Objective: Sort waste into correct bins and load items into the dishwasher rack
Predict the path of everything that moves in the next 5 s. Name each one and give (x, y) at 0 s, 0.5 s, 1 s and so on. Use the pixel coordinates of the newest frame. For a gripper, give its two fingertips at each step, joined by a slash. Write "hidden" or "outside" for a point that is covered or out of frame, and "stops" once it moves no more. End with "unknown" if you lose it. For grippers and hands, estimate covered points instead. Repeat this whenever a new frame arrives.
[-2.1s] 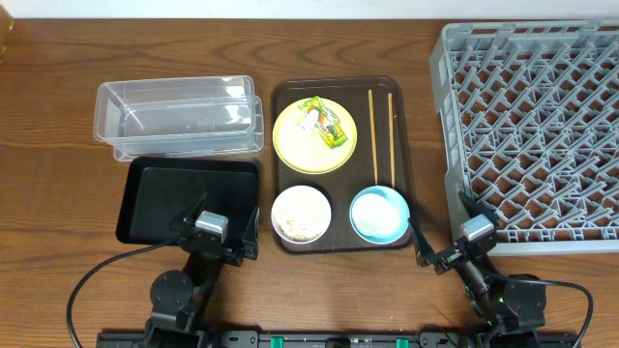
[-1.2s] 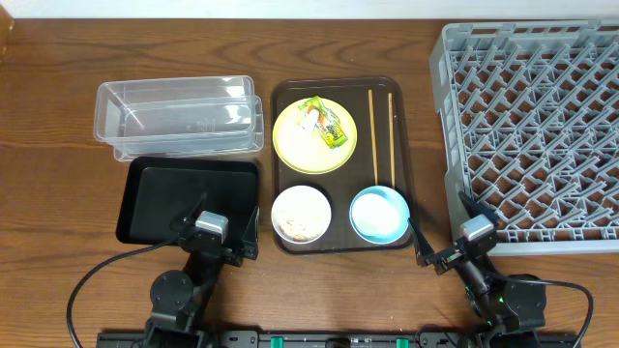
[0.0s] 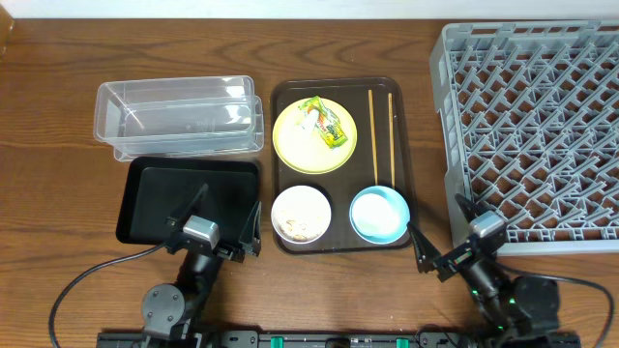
white cup: (376, 214) (376, 214) (376, 214) (376, 214) (376, 214) (376, 213) (373, 195) (361, 156) (360, 168) (363, 163) (402, 149)
robot's left gripper: (208, 184)/(260, 203) (205, 162)/(260, 181) (248, 160)/(293, 173) (321, 202)/(355, 215) (339, 208)/(357, 215) (353, 213)/(357, 214) (356, 190)/(357, 190) (339, 152)/(339, 152) (340, 162)/(340, 163) (341, 159)/(341, 159) (340, 155)/(342, 164)
robot's right gripper: (410, 224)/(454, 198) (413, 193)/(459, 173) (415, 170)/(460, 161) (429, 172)/(468, 177) (429, 172)/(469, 179) (429, 172)/(469, 179) (427, 175)/(466, 181) (380, 181)/(393, 146) (358, 191)/(361, 148) (358, 191)/(360, 153) (399, 166)/(406, 143)

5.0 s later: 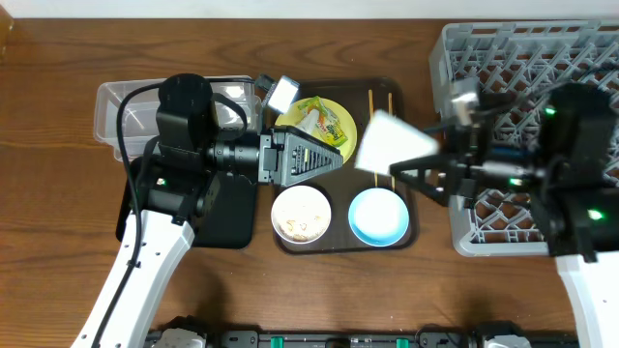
white cup: (395, 146) (502, 188) (513, 214) (494, 227) stops
crumpled white napkin: (303, 130) (303, 130) (303, 130) (303, 130) (303, 130) (303, 130) hidden hidden hidden (222, 120) (222, 120)
robot's left gripper: (340, 156)/(342, 164) (340, 155)/(342, 164) (340, 155)/(342, 164) (348, 158)/(351, 166) (334, 204)/(358, 210) (298, 149)/(323, 152) (293, 132)/(313, 138) (301, 129)/(302, 130) (208, 100)/(229, 98) (288, 93)/(315, 100) (314, 128)/(332, 133)
robot's right gripper: (394, 167)/(400, 143) (504, 187)/(532, 204) (499, 207)/(528, 224) (477, 191)/(516, 215) (468, 171)/(505, 185) (463, 172)/(500, 185) (463, 172)/(500, 185) (463, 172)/(501, 185) (463, 172)/(501, 186) (463, 174)/(500, 188) (462, 177)/(499, 191)

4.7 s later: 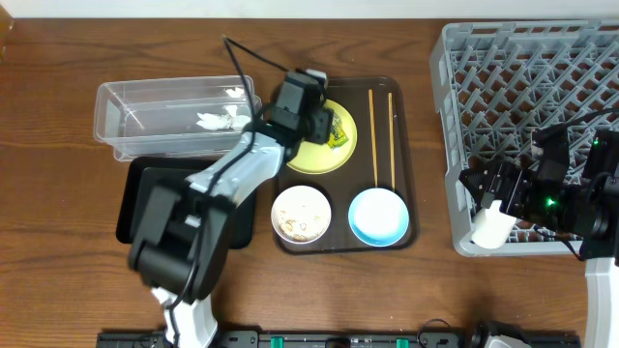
green-yellow snack wrapper: (325, 122) (325, 124) (326, 126) (326, 128) (326, 128) (326, 131) (327, 132) (323, 128) (267, 121) hidden (236, 113)
robot's left gripper: (305, 112)/(329, 119) (322, 135)/(323, 135) (308, 97)/(309, 98) (303, 122)/(331, 125) (319, 136)/(321, 136) (316, 114)/(317, 114) (315, 130)/(344, 134) (325, 138)/(326, 138) (252, 87)/(253, 87) (212, 109)/(244, 107) (278, 183)/(303, 188)

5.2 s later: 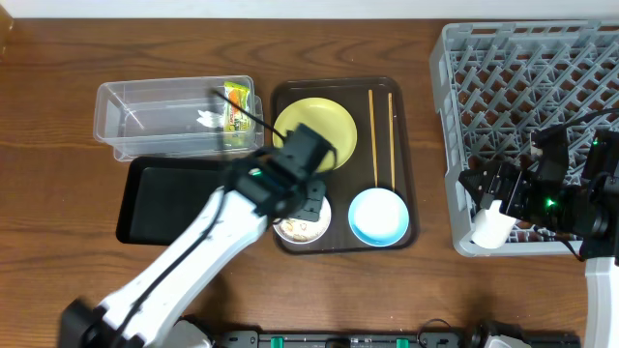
white bowl: (301, 215) (301, 215) (301, 215) (280, 205) (259, 195) (238, 187) (223, 176) (221, 174) (228, 179) (244, 198) (264, 215)
rice and food scraps: (300, 220) (300, 220) (300, 220) (276, 212) (252, 205) (228, 200) (213, 213) stops
robot's left gripper: (293, 198)/(317, 204) (316, 217)/(336, 222) (327, 223)/(335, 225) (327, 228)/(328, 228) (305, 189)/(306, 189) (243, 175)/(243, 175) (216, 167)/(216, 167) (215, 166)/(215, 166) (225, 167)/(225, 167) (248, 191)/(249, 191) (298, 207)/(299, 207)

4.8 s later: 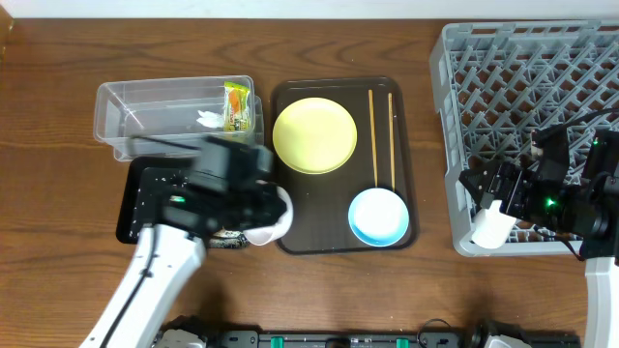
white bowl: (264, 215) hidden hidden hidden hidden (316, 199) stops
robot's left gripper: (285, 208)/(286, 208) (316, 199)/(318, 199) (320, 203)/(342, 209) (256, 139)/(300, 137) (232, 150)/(282, 147) (199, 117)/(255, 120) (176, 171)/(230, 178) (190, 191)/(238, 197) (197, 196)/(242, 202) stops
robot's right gripper: (462, 176)/(501, 190) (462, 177)/(501, 191) (462, 177)/(503, 192) (481, 175)/(528, 191) (482, 175)/(530, 192) (482, 175)/(530, 192) (482, 175)/(530, 192) (482, 175)/(530, 192) (482, 175)/(530, 192) (481, 172)/(527, 191) (398, 207)/(440, 207)

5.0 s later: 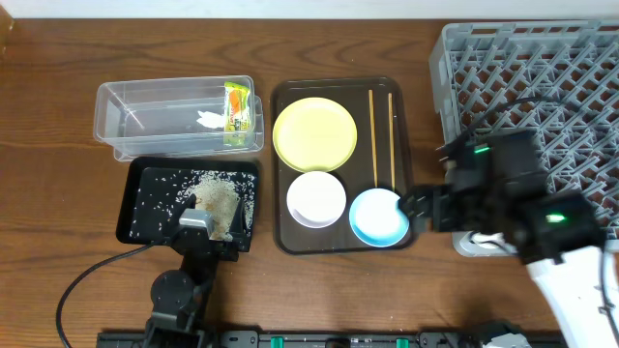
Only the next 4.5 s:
white bowl: (316, 199) (316, 199) (316, 199) (316, 199) (316, 199) (316, 199) (316, 199) (316, 199) (319, 201) (355, 182)
light blue bowl: (379, 217) (379, 217) (394, 209) (438, 187) (528, 141) (561, 116) (523, 133) (506, 148) stops
robot's right gripper: (398, 207)/(440, 207) (401, 219)/(423, 222) (410, 228)/(410, 228) (479, 172)/(479, 172) (574, 131)/(574, 131) (582, 133)/(582, 133) (517, 133)/(530, 131) (429, 141)/(452, 135) (333, 210)/(354, 209) (362, 202)/(362, 202)

